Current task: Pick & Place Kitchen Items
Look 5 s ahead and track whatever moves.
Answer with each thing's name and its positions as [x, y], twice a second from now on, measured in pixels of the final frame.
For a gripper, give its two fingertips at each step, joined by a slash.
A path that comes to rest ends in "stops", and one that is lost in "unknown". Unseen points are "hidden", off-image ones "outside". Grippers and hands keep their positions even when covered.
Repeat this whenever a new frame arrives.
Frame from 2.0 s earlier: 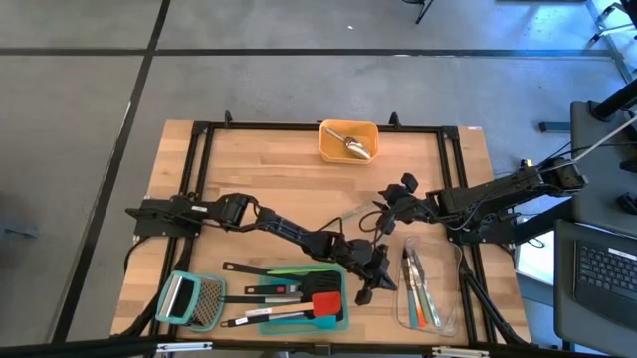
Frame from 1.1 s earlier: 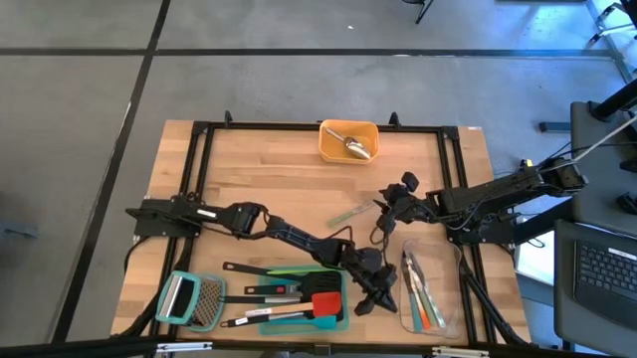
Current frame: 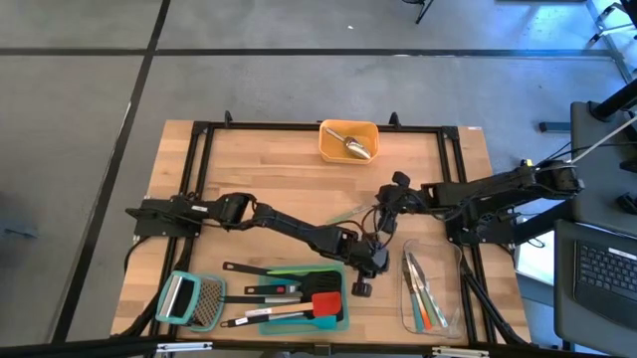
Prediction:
robot's left gripper: [382, 274]/[382, 274] [368, 258]/[368, 258] [350, 229]/[350, 229] [346, 207]/[346, 207] [346, 207]/[346, 207] [345, 209]/[345, 210] [338, 196]/[338, 196] [343, 226]/[343, 227] [344, 217]/[345, 222] [335, 208]/[338, 221] [326, 203]/[328, 214]
robot's right gripper: [373, 205]/[376, 196] [371, 210]/[373, 201] [370, 210]/[371, 200] [366, 211]/[368, 198] [365, 209]/[366, 199] [357, 208]/[357, 198] [353, 207]/[354, 198] [352, 209]/[354, 200] [352, 209]/[354, 200] [351, 210]/[353, 201] [349, 222]/[350, 213]

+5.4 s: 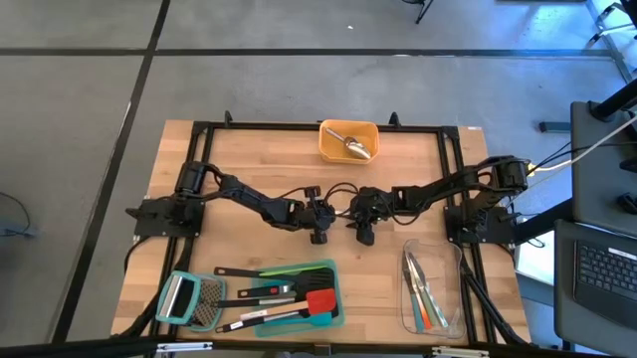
knife with pale green handle: [342, 214] [342, 213] [342, 212] [342, 212] [342, 212] [342, 212] [343, 211] [343, 209] [343, 208] [343, 206] [338, 201]
robot's right gripper: [349, 228]/[350, 220] [350, 219]/[351, 210] [343, 226]/[344, 216] [352, 211]/[353, 199] [356, 216]/[357, 203] [359, 216]/[360, 204] [357, 217]/[358, 207] [355, 217]/[355, 212] [352, 223]/[353, 221] [352, 227]/[352, 225] [350, 220]/[351, 216]

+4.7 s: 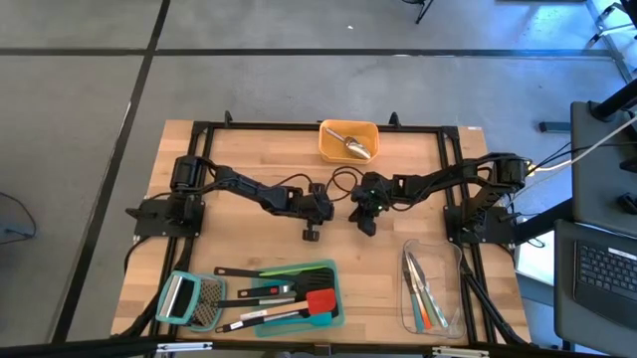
knife with pale green handle: [343, 205] [335, 199] [326, 193] [320, 191] [320, 195] [322, 203] [325, 210] [329, 214] [329, 211] [328, 204] [344, 185]
robot's left gripper: [324, 217]/[324, 218] [319, 214]/[319, 215] [313, 195]/[313, 197] [310, 194]/[310, 196] [315, 199]/[315, 201] [323, 210]/[323, 212] [324, 213]/[323, 216] [331, 222]/[331, 224] [331, 218]/[331, 221] [334, 211]/[332, 226] [316, 197]/[324, 222]
robot's right gripper: [351, 226]/[351, 225] [347, 219]/[348, 211] [357, 211]/[357, 197] [360, 204]/[359, 189] [340, 220]/[339, 203] [323, 223]/[324, 206] [318, 230]/[318, 212] [317, 234]/[316, 216] [315, 226]/[315, 224] [315, 225]/[315, 223] [335, 211]/[335, 210]

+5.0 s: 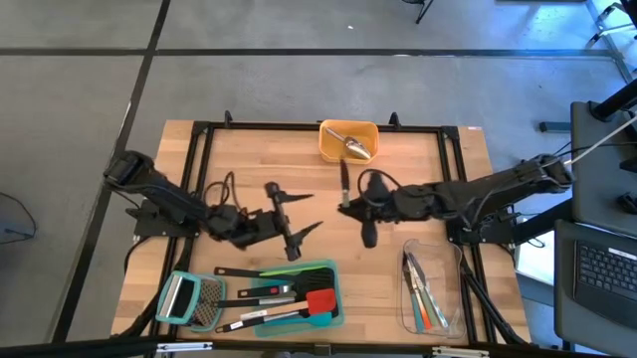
knife with pale green handle: [344, 185] [374, 205] [403, 240] [415, 274] [418, 281] [420, 281] [421, 281] stops
robot's left gripper: [316, 197]/[324, 222] [288, 187]/[303, 209] [284, 189]/[299, 211] [285, 193]/[299, 217] [285, 195]/[299, 220] [285, 195]/[299, 220] [285, 195]/[299, 220] [285, 195]/[299, 220] [285, 195]/[299, 220] [280, 189]/[296, 211] [272, 197]/[288, 219]
robot's right gripper: [335, 211]/[335, 210] [377, 229]/[378, 228] [406, 274]/[408, 274] [437, 321]/[439, 320] [431, 314]/[433, 314] [425, 309]/[427, 309] [426, 310]/[434, 308] [405, 310]/[414, 303] [386, 290]/[391, 276] [363, 218]/[368, 202] [325, 209]/[324, 193]

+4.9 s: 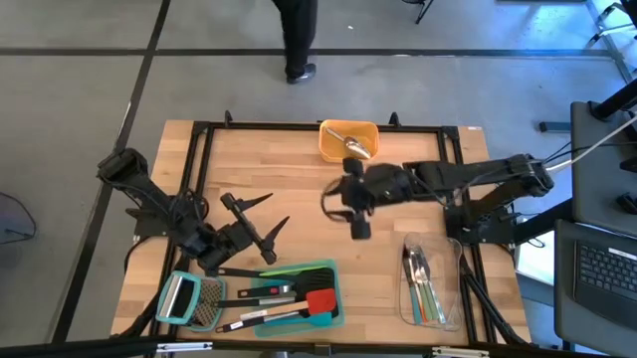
robot's left gripper: [274, 194]/[290, 215] [268, 208]/[282, 231] [271, 201]/[286, 222] [276, 200]/[290, 222] [286, 197]/[299, 219] [309, 197]/[312, 222] [317, 181]/[318, 203] [306, 169]/[307, 190] [307, 173]/[307, 193] [307, 180]/[305, 201] [275, 172]/[278, 191]
robot's right gripper: [328, 218]/[326, 201] [333, 193]/[332, 179] [367, 195]/[367, 183] [383, 194]/[385, 182] [387, 201]/[389, 189] [389, 202]/[391, 190] [389, 209]/[390, 197] stops

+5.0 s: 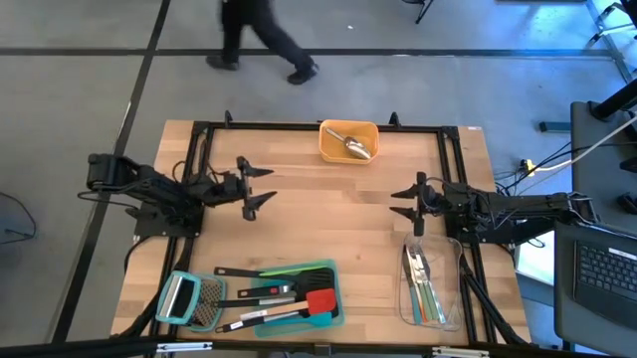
robot's left gripper: [275, 172]/[278, 191] [271, 174]/[272, 194] [263, 179]/[266, 200] [257, 185]/[260, 205] [251, 186]/[254, 207] [249, 181]/[253, 200] stops

